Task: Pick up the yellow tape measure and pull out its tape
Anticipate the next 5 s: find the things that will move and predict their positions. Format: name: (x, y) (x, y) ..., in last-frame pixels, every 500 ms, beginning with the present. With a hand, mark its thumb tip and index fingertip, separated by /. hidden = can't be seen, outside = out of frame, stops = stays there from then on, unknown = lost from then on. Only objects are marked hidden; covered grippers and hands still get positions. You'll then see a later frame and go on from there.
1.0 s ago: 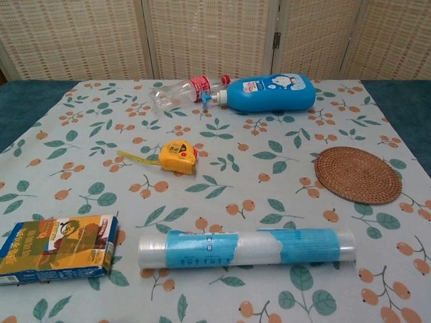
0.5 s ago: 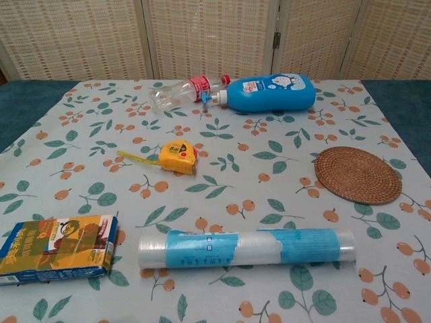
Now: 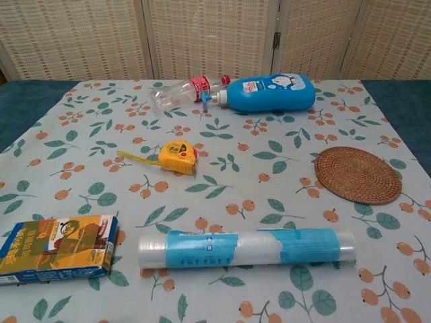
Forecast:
yellow tape measure: (177, 158) (177, 158) (177, 158) (177, 158) (178, 157) (181, 156) (182, 150) (197, 122) (217, 98) (223, 94) (226, 92)
left robot hand: outside (72, 149)/(104, 100) (131, 164)/(159, 117) (162, 169)/(184, 129) (171, 168)/(188, 135) (175, 168)/(188, 139) (179, 162)/(187, 134) (193, 135)/(201, 102) (213, 112)/(218, 75) (220, 108)/(223, 71) (224, 106)/(226, 68)
right robot hand: outside outside outside outside outside outside outside outside (317, 87)/(302, 8) (266, 83)/(254, 7) (250, 86)/(239, 12)

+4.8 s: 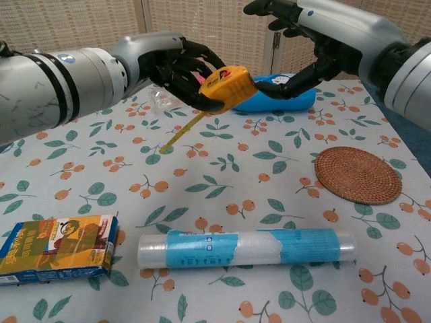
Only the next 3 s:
yellow tape measure: (226, 92) (226, 93) (222, 93) (220, 89) (218, 87) (211, 89) (199, 97)
left robot hand: (224, 105)/(226, 67) (225, 106)/(227, 69) (219, 106)/(220, 70) (216, 103)/(217, 67) (215, 101)/(215, 66) (199, 107)/(201, 72) (171, 125)/(175, 91)
right robot hand: (256, 85)/(244, 11) (243, 87)/(232, 13) (256, 71)/(250, 2) (262, 69)/(253, 38) (261, 60)/(258, 48) (282, 47)/(282, 40) (360, 11)/(359, 10)

